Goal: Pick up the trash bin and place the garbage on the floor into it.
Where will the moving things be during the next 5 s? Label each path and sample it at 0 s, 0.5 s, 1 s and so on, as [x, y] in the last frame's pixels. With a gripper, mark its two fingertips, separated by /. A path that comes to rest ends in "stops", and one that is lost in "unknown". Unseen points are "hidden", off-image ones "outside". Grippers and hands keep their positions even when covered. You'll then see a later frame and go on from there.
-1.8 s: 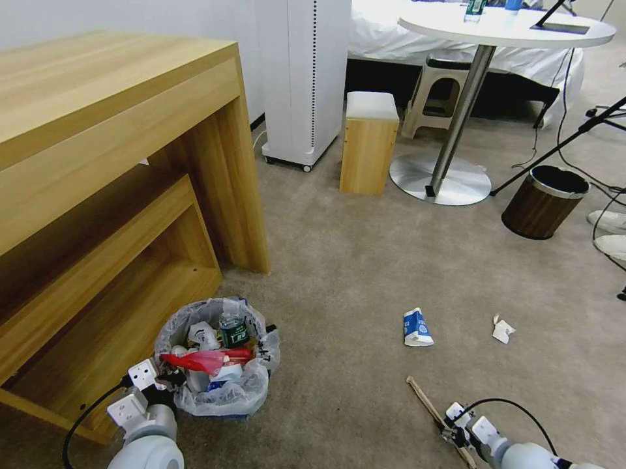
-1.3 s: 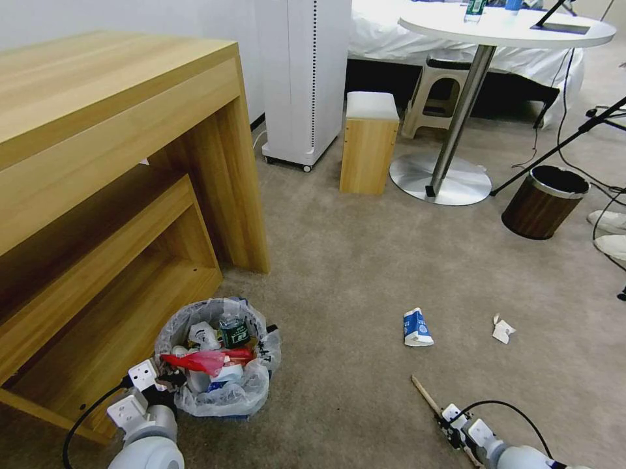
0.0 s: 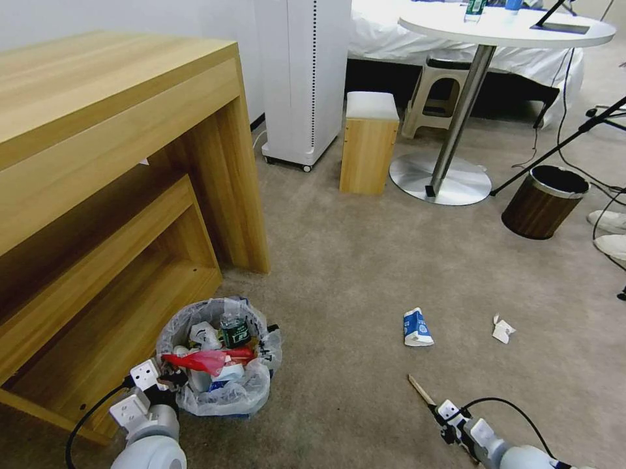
wooden stick: [443, 420] [443, 420] [443, 420] [443, 420] [443, 420] [440, 420] [435, 411] [413, 375] [335, 273] [250, 254] [204, 287]
robot's right gripper: [432, 407]/[431, 409] [449, 402]/[435, 417] [446, 408]/[436, 420] [447, 409]/[434, 422] [444, 416]/[435, 425] [446, 423]/[440, 429] [443, 427]/[443, 428] [415, 378]/[415, 379] [336, 260]/[336, 260] [248, 262]/[248, 262] [207, 300]/[207, 300]

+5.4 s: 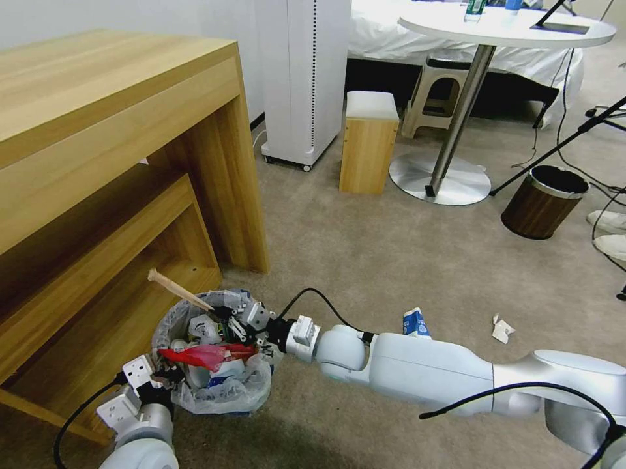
trash bin with plastic liner: [215, 354] [215, 354] [214, 355] [216, 356] [216, 358] [214, 361] stops
wooden stick: [198, 302] [202, 317] [207, 333] [203, 341] [197, 346] [195, 350] [194, 352] stops
blue and white paper cup: [418, 328] [418, 328] [418, 328] hidden hidden [389, 322] [346, 314] [311, 309] [313, 311] [311, 325] [312, 354]
crumpled white paper: [503, 329] [503, 329] [503, 329] [503, 329] [503, 329] hidden hidden [377, 279] [378, 281] [379, 292] [384, 316]
robot's left gripper: [169, 353]/[170, 353] [169, 354]/[169, 353] [168, 356]/[169, 355] [167, 359]/[167, 358] [165, 356]/[165, 356] [163, 361]/[163, 361] [162, 363]/[163, 362] [159, 363]/[160, 362] stops
robot's right gripper: [212, 312]/[212, 313] [214, 339]/[214, 340] [227, 333]/[220, 346] [257, 257]/[230, 283] [368, 195]/[330, 207] [433, 221]/[392, 223] [440, 226]/[399, 228] [435, 230]/[394, 233] [426, 234]/[386, 238] [420, 236]/[380, 241] [418, 234]/[378, 240]

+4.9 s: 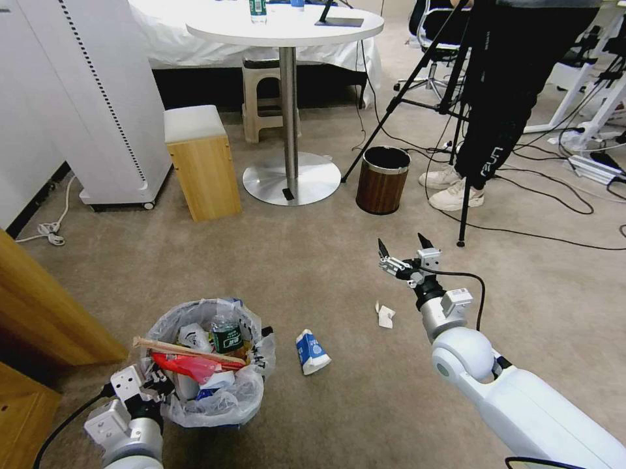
trash bin with plastic liner: [209, 362] [212, 363] [215, 363] [218, 365] [220, 365] [221, 365] [223, 365] [224, 362] [226, 359] stops
wooden stick: [190, 353] [193, 353] [197, 354] [201, 354] [203, 355] [204, 355] [205, 355] [206, 351] [208, 349] stops
blue and white paper cup: [312, 354] [312, 354] [312, 354] [312, 354] [312, 354] [313, 353] [314, 352] [329, 306] [304, 281] [250, 270] [204, 302]
robot's left gripper: [157, 363]/[158, 363] [158, 364]/[159, 364] [165, 363]/[165, 363] [169, 366]/[169, 366] [172, 365]/[173, 365] [173, 367]/[173, 366] [175, 365]/[176, 365] [175, 361]/[175, 361] [178, 360]/[178, 360] stops
robot's right gripper: [418, 235]/[379, 241] [405, 242]/[368, 245] [368, 295]/[335, 293] [328, 321]/[297, 325] [325, 345]/[294, 352] [324, 351]/[303, 357] [315, 352]/[312, 353] [333, 315]/[333, 315] [301, 278]/[301, 278] [251, 282]/[251, 282] [202, 314]/[201, 315]

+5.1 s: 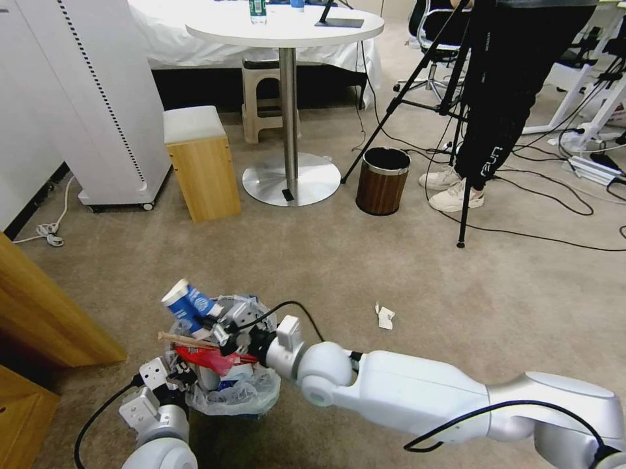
trash bin with plastic liner: [229, 357] [227, 357] [226, 357] [224, 357] [222, 359] [220, 360] [217, 360] [214, 362] stops
wooden stick: [210, 348] [214, 354] [217, 359] [215, 359] [211, 359] [208, 359] [205, 358] [203, 361] stops
blue and white paper cup: [195, 309] [209, 328] [222, 342] [228, 347] [228, 352] [226, 353] [223, 353] [220, 357] stops
crumpled white paper: [384, 316] [384, 316] [384, 316] [384, 316] [384, 316] [384, 316] [384, 316] [373, 314] [346, 309] [339, 310] [340, 324]
robot's left gripper: [180, 356]/[180, 356] [180, 356]/[180, 356] [180, 357]/[180, 357] [178, 358]/[178, 358] [175, 359]/[176, 359] [171, 360]/[172, 359] [168, 359]/[168, 358] [164, 361]/[164, 361] stops
robot's right gripper: [194, 323]/[193, 324] [215, 348]/[215, 348] [226, 345]/[221, 351] [230, 329]/[208, 353] [239, 286]/[202, 313] [322, 196]/[285, 203] [432, 191]/[390, 194] [466, 220]/[423, 218] [467, 220]/[423, 219] [461, 222]/[418, 221] [459, 219]/[416, 219]

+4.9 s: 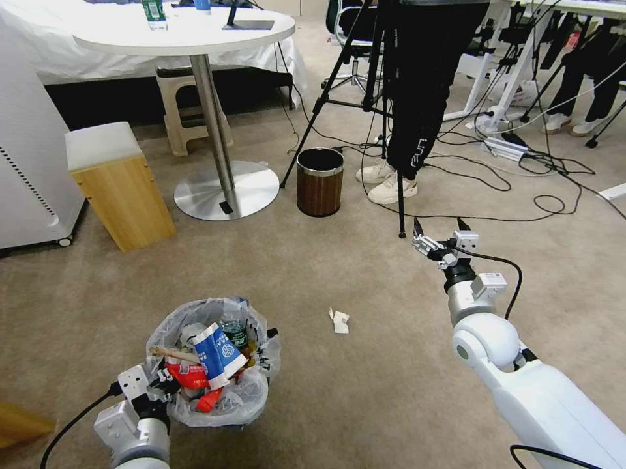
trash bin with plastic liner: [212, 362] [213, 364] [215, 365] [216, 366] [217, 365] [218, 364] [221, 367] [224, 367] [226, 368] [227, 365] [227, 362]
wooden stick: [201, 360] [201, 362] [203, 363] [205, 364] [206, 363] [208, 363] [212, 364] [215, 365] stops
blue and white paper cup: [219, 356] [220, 358] [222, 359] [222, 359] [223, 359] [225, 358] [228, 360] [230, 361] stops
crumpled white paper: [339, 320] [341, 337] [343, 358] stops
robot's left gripper: [162, 360]/[163, 360] [163, 363]/[164, 363] [164, 364]/[165, 364] [166, 365]/[167, 365] [168, 365]/[168, 365] [171, 364]/[172, 364] [176, 365]/[177, 365] [177, 366]/[178, 366] [178, 368]/[179, 367] stops
robot's right gripper: [459, 219]/[416, 219] [459, 219]/[416, 219] [457, 221]/[415, 220] [414, 261]/[381, 255] [402, 305]/[372, 297] [412, 322]/[383, 316] [427, 315]/[397, 311] [403, 281]/[378, 288] [402, 300]/[382, 313] [399, 299]/[375, 309] [359, 316]/[342, 335]

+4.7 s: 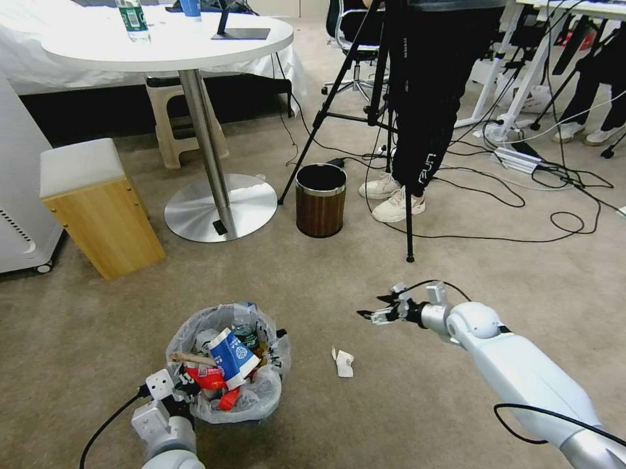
crumpled white paper: [343, 362] [343, 362] [343, 362] [344, 365] [344, 362] [335, 334] [327, 306] [279, 287] [241, 293] [214, 314] [216, 337]
robot's right gripper: [375, 300]/[356, 315] [352, 327]/[334, 345] [353, 347]/[336, 364] [349, 359]/[336, 371] [348, 362]/[346, 364] [350, 357]/[350, 357] [335, 306]/[335, 306] [275, 274]/[275, 275] [237, 287]/[237, 287] [215, 306]/[215, 306] [212, 331]/[212, 332]

